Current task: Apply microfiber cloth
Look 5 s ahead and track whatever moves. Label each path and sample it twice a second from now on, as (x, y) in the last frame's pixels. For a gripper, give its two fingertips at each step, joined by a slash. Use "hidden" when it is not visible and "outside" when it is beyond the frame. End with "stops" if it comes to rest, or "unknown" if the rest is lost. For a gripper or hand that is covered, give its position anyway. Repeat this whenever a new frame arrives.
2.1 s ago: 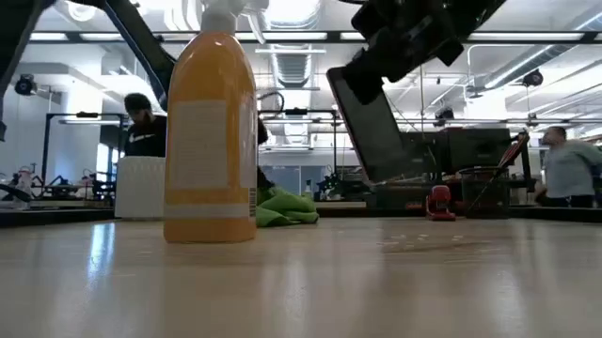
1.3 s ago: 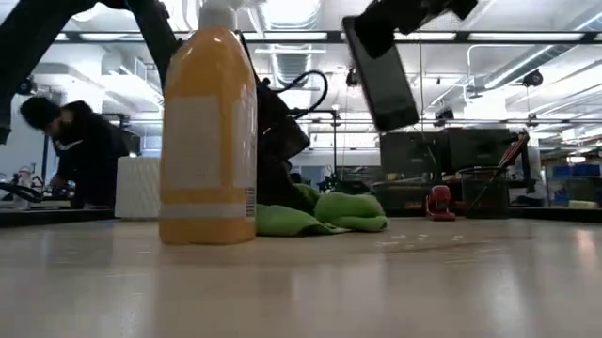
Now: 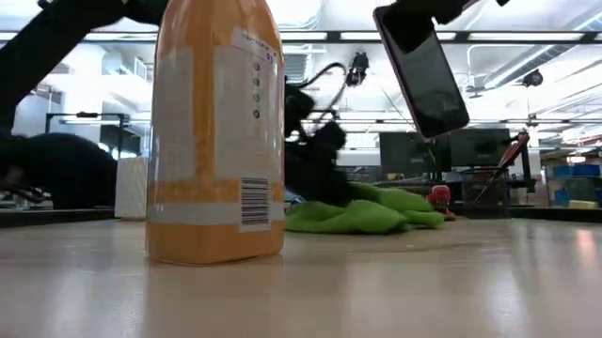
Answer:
green microfiber cloth: (363, 211) (290, 136) (287, 96) (284, 57) (278, 32) (267, 30) (260, 33) (269, 58) (277, 84) (280, 79) (280, 54)
smartphone in pink case: (421, 70) (340, 77) (324, 66) (307, 55) (297, 50) (298, 52) (298, 53) (299, 44) (301, 36) (299, 37) (296, 44)
left gripper: (365, 198)/(356, 203) (301, 79)/(295, 85) (301, 49)/(295, 54) (301, 18)/(295, 23) (294, 0)/(289, 5) (278, 1)/(273, 7) (267, 6)/(262, 13) (276, 28)/(271, 35) (284, 50)/(279, 57) (287, 41)/(282, 47) (287, 10)/(281, 17)
right gripper: (408, 52)/(420, 43) (325, 21)/(335, 36) (308, 17)/(318, 29) (291, 13)/(301, 23) (280, 12)/(291, 19) (280, 14)/(291, 21) (281, 14)/(291, 20) (284, 8)/(295, 12) (287, 2)/(298, 3) (288, 3)/(298, 5) (286, 7)/(296, 13)

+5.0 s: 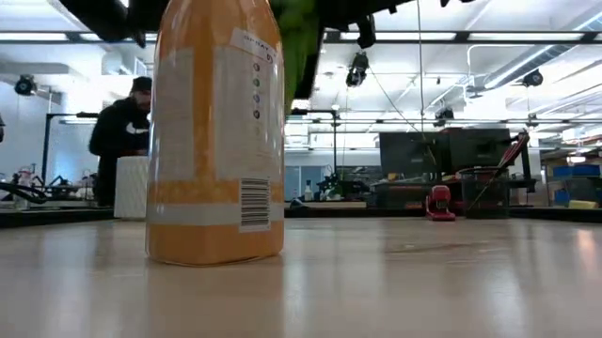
green microfiber cloth: (280, 52) (296, 95) (292, 72) (287, 74) (283, 96) (293, 90) (304, 81) (301, 122) (295, 121) (304, 118) (297, 149)
smartphone in pink case: (295, 45) (308, 74) (303, 66) (304, 61) (309, 61) (313, 53) (312, 58) (316, 61) (322, 70) (322, 72) (326, 68)
left gripper: (287, 8)/(281, 14) (307, 71)/(302, 79) (301, 41)/(296, 49) (293, 42)/(288, 50) (284, 71)/(279, 79) (297, 59)/(292, 67) (317, 44)/(311, 53) (313, 96)/(307, 104) (304, 94)/(299, 101) (310, 86)/(305, 93) (298, 120)/(292, 127)
right gripper: (286, 8)/(296, 14) (292, 34)/(303, 41) (292, 26)/(302, 33) (293, 23)/(303, 30) (295, 24)/(306, 32) (296, 19)/(308, 27) (296, 22)/(308, 30) (298, 25)/(309, 33) (301, 35)/(313, 43) stops

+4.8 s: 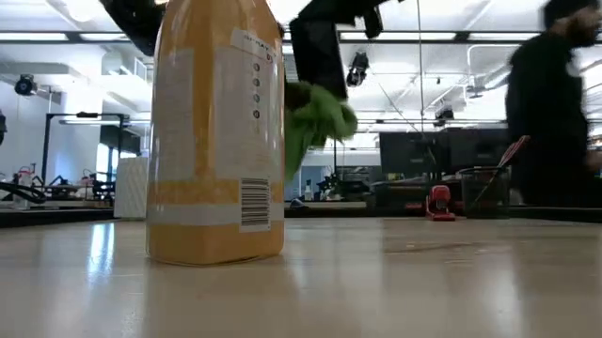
orange spray bottle: (216, 131) (216, 131) (216, 131) (216, 131) (208, 134) (155, 146) (116, 153) (109, 154) stops
green microfiber cloth: (305, 125) (289, 175) (309, 196) (309, 199) (309, 200) (318, 203) (316, 205) (317, 206) (309, 197) (362, 149) (449, 105)
smartphone in pink case: (319, 60) (333, 76) (323, 77) (318, 115) (357, 154) (417, 181) (427, 220) (427, 229) stops
left gripper: (310, 93)/(305, 100) (284, 148)/(279, 155) (309, 112)/(306, 134) (284, 119)/(279, 139) (245, 143)/(236, 162) (286, 162)/(269, 183) (305, 178)/(269, 199) (302, 194)/(277, 202) (305, 140)/(268, 150) (303, 90)/(261, 112) (347, 131)/(306, 152)
right gripper: (296, 27)/(309, 35) (305, 39)/(317, 47) (294, 40)/(308, 45) (297, 99)/(313, 110) (321, 143)/(345, 156) (362, 166)/(391, 171) (363, 167)/(382, 176) (338, 181)/(345, 192) (323, 172)/(329, 179) (366, 97)/(375, 102) (438, 36)/(455, 41)

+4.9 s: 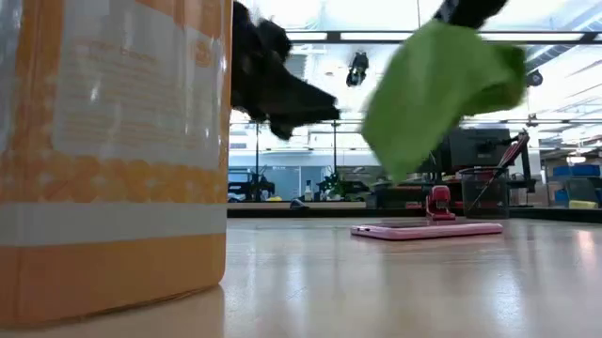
green microfiber cloth: (438, 92) (491, 156) (434, 214) (465, 212) (447, 211) stops
left gripper: (340, 115)/(291, 138) (374, 198)/(366, 206) (378, 220)/(372, 223) (381, 218)/(375, 223) stops
right gripper: (435, 24)/(450, 30) (453, 83)/(478, 86) (399, 186)/(411, 193) (442, 189)/(455, 195) (412, 184)/(424, 191) (413, 189)/(425, 195) stops

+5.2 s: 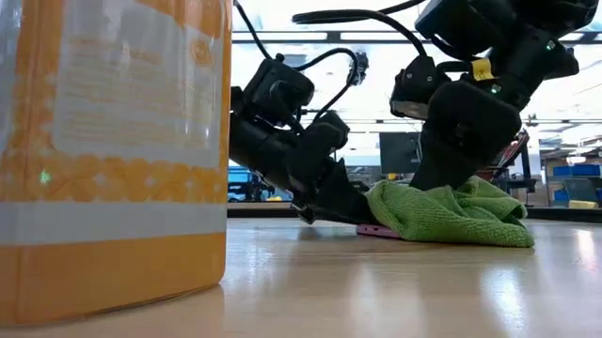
green microfiber cloth: (448, 214) (445, 212) (428, 204) (421, 200) (480, 207) (538, 202) (552, 198) stops
smartphone in pink case: (430, 229) (430, 229) (430, 229) (430, 229) (428, 229) (417, 229) (408, 229) (415, 230) (417, 230) (408, 227) (395, 213)
left gripper: (386, 221)/(380, 224) (386, 221)/(380, 224) (386, 221)/(380, 224) (386, 221)/(380, 224) (385, 220)/(380, 224) (378, 206)/(371, 211) (370, 196)/(360, 201) (374, 218)/(364, 222) stops
right gripper: (409, 192)/(421, 197) (401, 188)/(413, 194) (379, 169)/(392, 176) (388, 161)/(402, 168) (473, 188)/(486, 194) (507, 182)/(519, 187) (469, 177)/(485, 186) (425, 194)/(451, 213) (435, 209)/(464, 233) (421, 199)/(447, 234) (394, 184)/(415, 211)

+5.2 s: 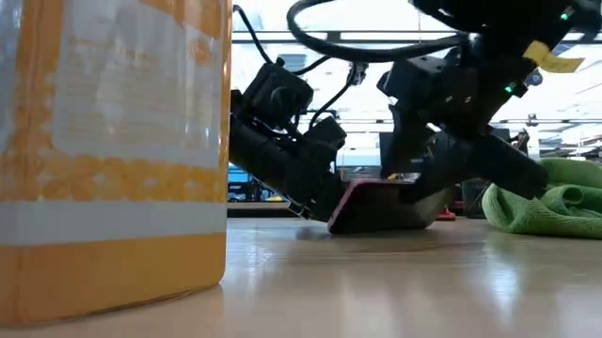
green microfiber cloth: (555, 199) (555, 199) (555, 199) (555, 200) (550, 203) (523, 199) (481, 190) (440, 181) (441, 189) (442, 198) (444, 207)
smartphone in pink case: (390, 207) (403, 218) (426, 232) (432, 233) (432, 233) (430, 232) (428, 231) (425, 230) (423, 230) stops
left gripper: (374, 223)/(365, 226) (360, 226)/(353, 231) (348, 220)/(343, 226) (378, 184)/(372, 191) (402, 188)/(395, 197) (406, 196)/(398, 205) (410, 181)/(402, 190) (413, 166)/(406, 176) (433, 196)/(424, 204) (452, 225)/(441, 231) (453, 226)/(443, 231)
right gripper: (383, 177)/(403, 200) (375, 171)/(387, 192) (437, 163)/(449, 174) (509, 166)/(525, 175) (527, 180)/(539, 189) (499, 174)/(507, 182) (457, 157)/(463, 165) (415, 141)/(420, 148) (410, 159)/(417, 166) (406, 177)/(415, 184) (407, 200)/(416, 207)

